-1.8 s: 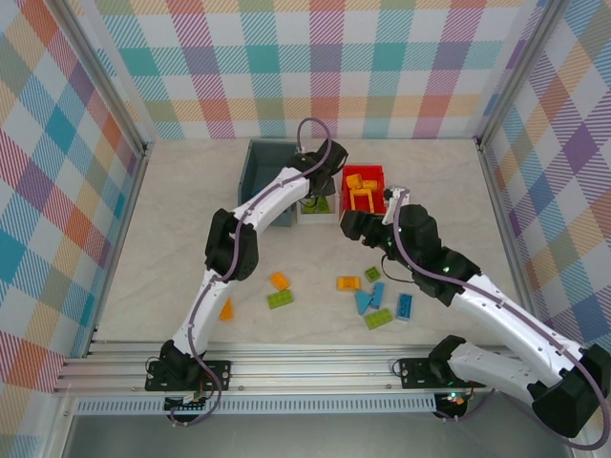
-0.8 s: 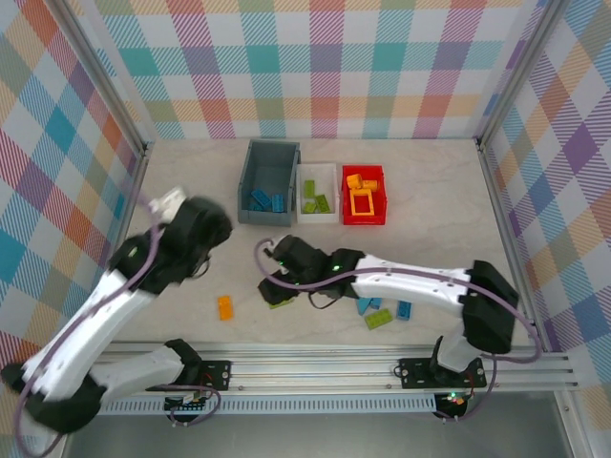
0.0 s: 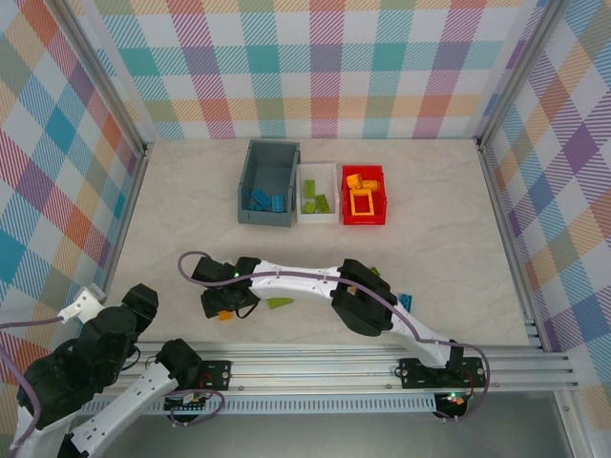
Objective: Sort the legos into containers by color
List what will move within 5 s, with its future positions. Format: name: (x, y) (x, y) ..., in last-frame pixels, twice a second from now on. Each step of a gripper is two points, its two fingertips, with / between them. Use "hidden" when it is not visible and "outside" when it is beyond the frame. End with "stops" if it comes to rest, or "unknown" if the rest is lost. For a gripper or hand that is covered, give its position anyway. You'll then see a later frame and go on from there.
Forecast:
orange rectangular brick: (225, 307) (227, 307) hidden hidden (366, 183) (370, 186) stops
robot's left gripper: (132, 305)/(147, 287) (136, 304)/(152, 287) (170, 285)/(186, 270) (264, 246)/(282, 237) (309, 242)/(329, 236) (314, 250)/(335, 245) (346, 290)/(369, 294) (348, 301)/(369, 311) (351, 289)/(370, 299) (353, 289)/(371, 298) (352, 291)/(365, 297)
robot's right gripper: (213, 308)/(237, 300) (221, 309)/(235, 304) (247, 284)/(258, 280) (351, 190)/(363, 191) (363, 174)/(375, 174) (361, 170)/(381, 170) (385, 197)/(412, 201) (400, 232)/(425, 239) (396, 234)/(421, 241) stops

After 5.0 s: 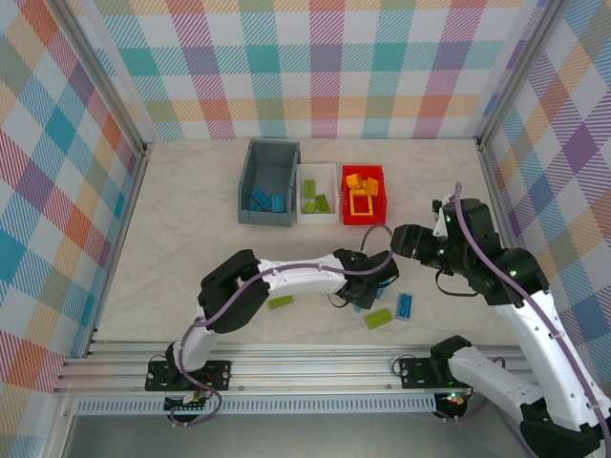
light blue wedge brick: (360, 300) (299, 232) (276, 186) (269, 182) hidden hidden (268, 183) stops
small orange brick: hidden (279, 281) (279, 281) (279, 281) (279, 281) (279, 281) (279, 281) hidden hidden (362, 204) (363, 207)
robot's left gripper: (351, 291)/(364, 297) (285, 225)/(299, 224) (261, 176)/(273, 174) (257, 181)/(276, 177) (253, 167)/(274, 160) (209, 216)/(232, 204) (170, 273)/(191, 258) (193, 268)/(213, 256) (262, 260)/(281, 253) (303, 258)/(323, 255) (334, 258)/(355, 260)
robot's right gripper: (395, 237)/(419, 244) (323, 245)/(341, 238) (263, 238)/(283, 225) (262, 231)/(284, 218) (300, 230)/(323, 224) (275, 261)/(297, 251) (271, 285)/(289, 275) (282, 276)/(291, 270) (355, 193)/(366, 193) (355, 199)/(370, 200) (366, 175)/(387, 177)

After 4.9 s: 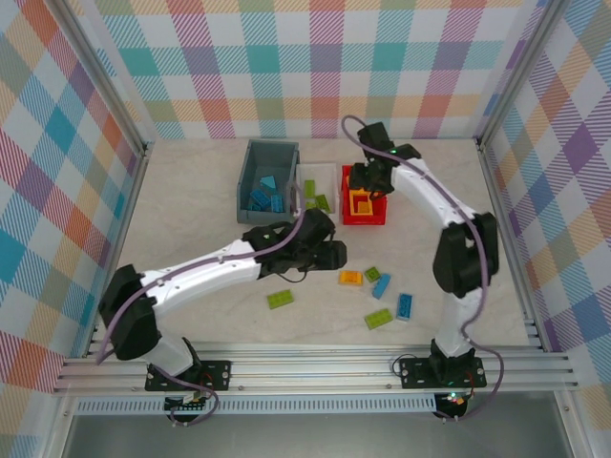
narrow blue brick: (381, 286) hidden hidden hidden hidden hidden (275, 181) (285, 182) stops
robot's left gripper: (319, 256)/(341, 256) (361, 281)/(381, 287) (368, 288)/(386, 295) (375, 288)/(381, 290) (356, 261)/(363, 262) (260, 192)/(266, 190) (273, 177)/(279, 175) (268, 189)/(283, 183) (265, 188)/(283, 182) (286, 260)/(307, 263) (282, 266)/(302, 270)
robot's right gripper: (357, 183)/(376, 184) (401, 205)/(429, 211) (422, 229)/(449, 237) (424, 234)/(451, 243) (404, 225)/(427, 229) (294, 244)/(315, 233) (267, 227)/(289, 217) (278, 226)/(301, 218) (338, 256)/(367, 264) (347, 264)/(361, 290) (348, 268)/(353, 289)

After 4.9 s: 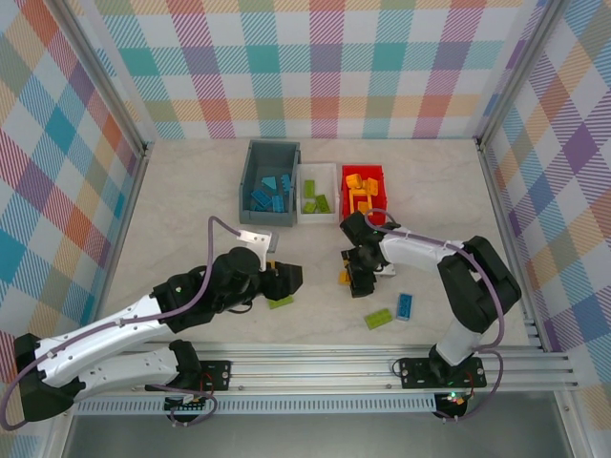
orange sloped brick: (350, 278) (354, 260) (365, 205) (360, 198) (358, 198) (357, 198) (357, 198) (357, 198) (357, 198) (357, 198) hidden
robot's left gripper: (282, 265)/(301, 270) (286, 266)/(306, 271) (317, 249)/(338, 253) (324, 252)/(345, 257) (326, 257)/(347, 262) (384, 293)/(408, 301) (392, 301)/(417, 310) (397, 304)/(406, 308) (344, 247)/(354, 248) (262, 192)/(271, 190) (263, 169)/(272, 167)
robot's right gripper: (347, 267)/(353, 290) (349, 259)/(353, 267) (367, 193)/(376, 198) (364, 194)/(373, 195) (359, 191)/(379, 194) (407, 184)/(442, 192) (432, 215)/(466, 220) (426, 218)/(458, 224) (400, 217)/(426, 219) (311, 228)/(336, 223) (295, 223)/(320, 217)

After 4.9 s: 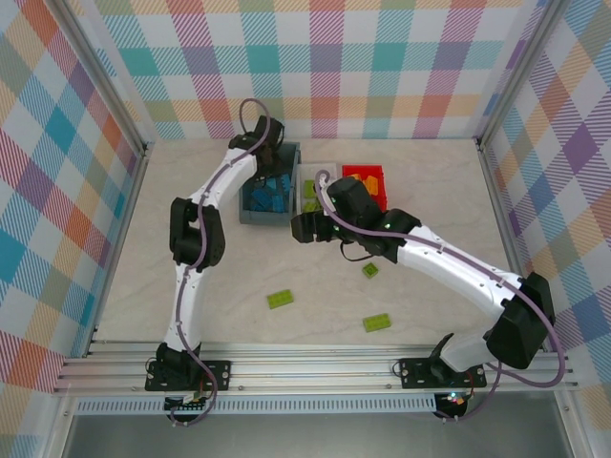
long green brick: (377, 323) (377, 323) (377, 323) (377, 323) (376, 322) hidden (318, 192) (316, 193) stops
robot's left gripper: (262, 174)/(271, 172) (258, 175)/(275, 172) (275, 183)/(298, 181) (302, 278)/(322, 289) (300, 278)/(319, 289) (265, 255)/(289, 259) (272, 243)/(298, 246) (272, 247)/(299, 251) (272, 241)/(304, 245) (262, 280)/(290, 291) (267, 295)/(290, 312)
robot's right gripper: (295, 225)/(320, 219) (311, 223)/(338, 221) (368, 279)/(394, 295) (371, 310)/(387, 334) (369, 317)/(376, 329) (340, 246)/(348, 251) (314, 190)/(322, 191) (306, 192)/(321, 195) (316, 179)/(334, 183) (342, 249)/(365, 251) (352, 268)/(374, 273)

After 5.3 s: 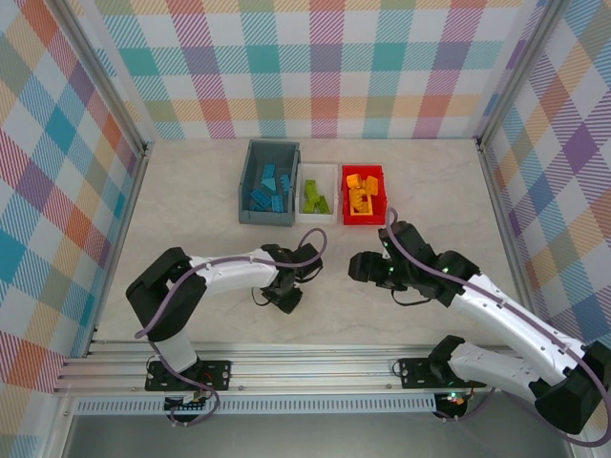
long green brick: (312, 194) (312, 194) hidden (312, 194) (319, 192) (324, 189) (327, 187) hidden hidden hidden hidden
robot's left gripper: (278, 298)/(287, 305) (284, 290)/(293, 295) (313, 202)/(323, 203) (319, 187)/(328, 185) (319, 191)/(334, 188) (319, 174)/(332, 171) (304, 272)/(322, 279) (279, 264)/(297, 270) (249, 241)/(271, 243) (257, 235)/(281, 237) (233, 230)/(266, 224)
robot's right gripper: (352, 268)/(374, 273) (350, 267)/(372, 271) (332, 230)/(355, 231) (331, 203)/(354, 202) (340, 210)/(364, 210) (360, 254)/(384, 259) (364, 263)/(385, 276) (367, 267)/(373, 272) (326, 203)/(335, 206) (315, 187)/(326, 188) (313, 173)/(343, 174)

